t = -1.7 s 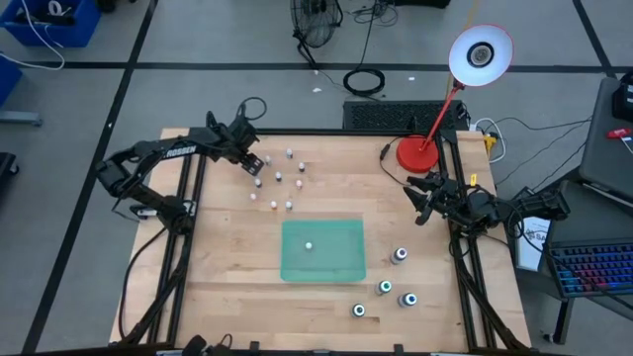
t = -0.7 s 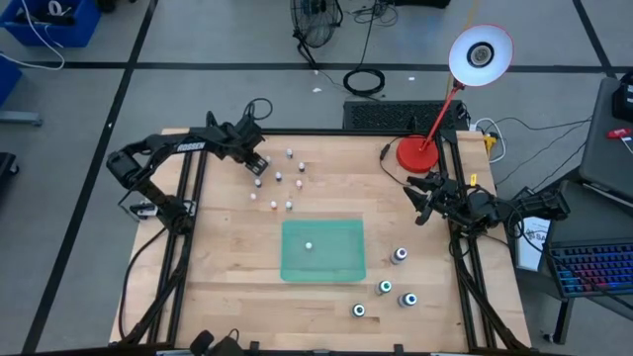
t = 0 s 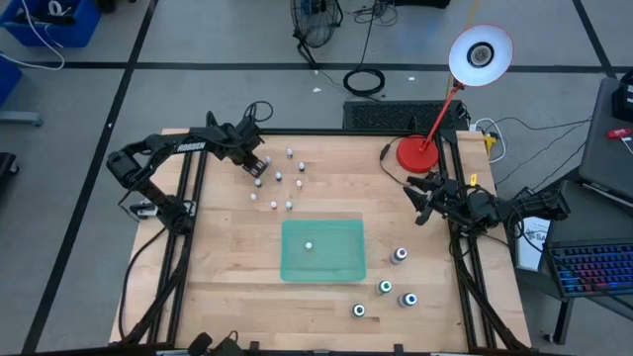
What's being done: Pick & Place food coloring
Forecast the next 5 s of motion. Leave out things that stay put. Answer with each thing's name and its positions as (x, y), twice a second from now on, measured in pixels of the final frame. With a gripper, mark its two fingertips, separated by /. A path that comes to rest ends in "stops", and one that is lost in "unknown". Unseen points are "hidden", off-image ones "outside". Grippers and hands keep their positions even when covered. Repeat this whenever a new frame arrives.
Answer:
robot's left gripper: (249, 160)/(253, 164) (256, 163)/(257, 166) (288, 203)/(289, 206) (296, 234)/(296, 237) (296, 231)/(298, 242) (255, 187)/(263, 197) (249, 190)/(258, 198) (248, 191)/(257, 198) (249, 193)/(257, 199) stops

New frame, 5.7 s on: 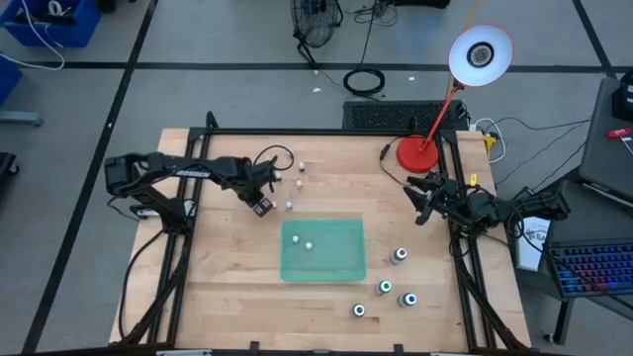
robot's left gripper: (254, 198)/(256, 201) (279, 205)/(281, 209) (308, 227)/(308, 231) (308, 231)/(308, 235) (309, 232)/(309, 240) (311, 221)/(311, 237) (261, 178)/(269, 188) (254, 173)/(264, 180) (254, 177)/(263, 185) (257, 182)/(264, 188) (256, 182)/(263, 188)

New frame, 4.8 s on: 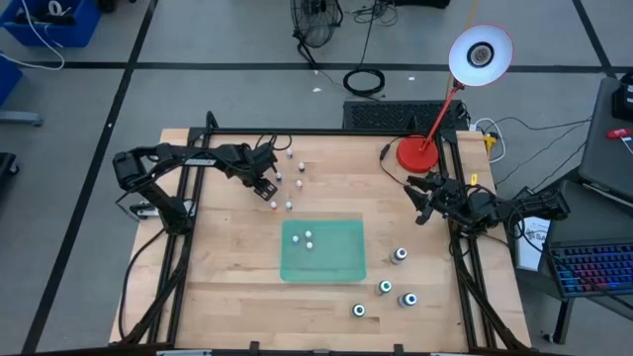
small red food coloring bottle: (274, 205) (274, 205) (274, 205) (274, 205) hidden (274, 205) (274, 205) (274, 205) hidden (274, 225) (275, 225)
robot's left gripper: (257, 181)/(264, 188) (257, 180)/(263, 186) (256, 181)/(261, 186) (263, 186)/(264, 188) (284, 218)/(285, 222) (291, 246)/(291, 250) (292, 246)/(292, 252) (287, 228)/(287, 243) (267, 190)/(273, 200) (269, 193)/(274, 201) (272, 206)/(271, 215)

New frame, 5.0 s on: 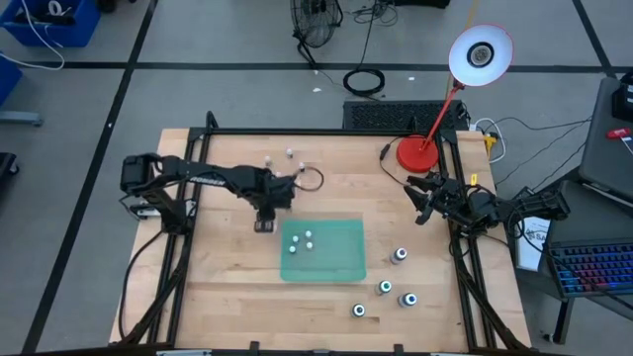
small red food coloring bottle: (275, 225) (276, 225) hidden hidden hidden hidden (307, 188) hidden hidden hidden hidden
robot's left gripper: (272, 206)/(271, 215) (273, 212)/(269, 219) (280, 218)/(271, 224) (278, 218)/(273, 222) (270, 215)/(269, 217) (285, 190)/(285, 193) (313, 185)/(313, 188) (332, 191)/(331, 195) (334, 194)/(333, 197) (330, 193)/(329, 196) (334, 197)/(334, 200)
robot's right gripper: (403, 187)/(408, 179) (403, 187)/(408, 179) (403, 187)/(408, 179) (403, 187)/(407, 179) (403, 187)/(407, 179) (403, 187)/(407, 179) (414, 175)/(417, 168) (385, 185)/(389, 177) (342, 198)/(346, 187) (333, 204)/(338, 189) (333, 202)/(336, 190)

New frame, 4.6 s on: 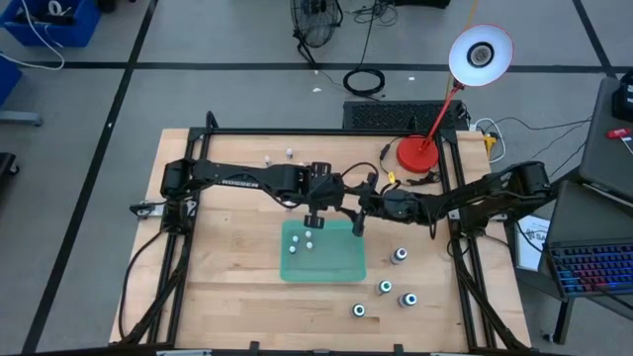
small red food coloring bottle: hidden hidden hidden (342, 217) hidden hidden hidden hidden hidden (351, 234) (351, 234)
robot's left gripper: (330, 194)/(329, 197) (334, 197)/(334, 200) (334, 195)/(333, 198) (326, 198)/(326, 210) (311, 189)/(311, 200) (299, 183)/(301, 192) (299, 183)/(300, 191) (298, 180)/(300, 188) (289, 164)/(293, 172) (264, 141)/(269, 147) (261, 151)/(266, 162)
robot's right gripper: (333, 203)/(338, 189) (333, 202)/(336, 191) (335, 198)/(336, 195) (339, 208)/(340, 204) (338, 225)/(339, 221) (344, 239)/(345, 236) (351, 236)/(352, 233) (348, 238)/(350, 227) (354, 210)/(357, 199) (372, 194)/(377, 183) (376, 191)/(381, 180)

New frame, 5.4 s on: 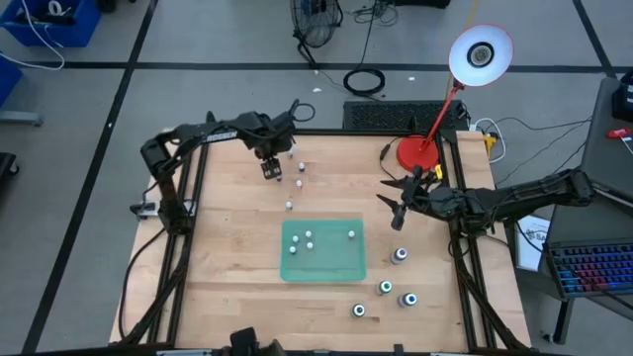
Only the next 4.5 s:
robot's left gripper: (267, 153)/(271, 166) (264, 153)/(268, 164) (266, 157)/(268, 163) (266, 158)/(267, 161) (271, 158)/(272, 160) (298, 207)/(297, 210) (324, 239)/(323, 242) (323, 235)/(322, 238) (322, 235)/(319, 242) (314, 207)/(311, 220)

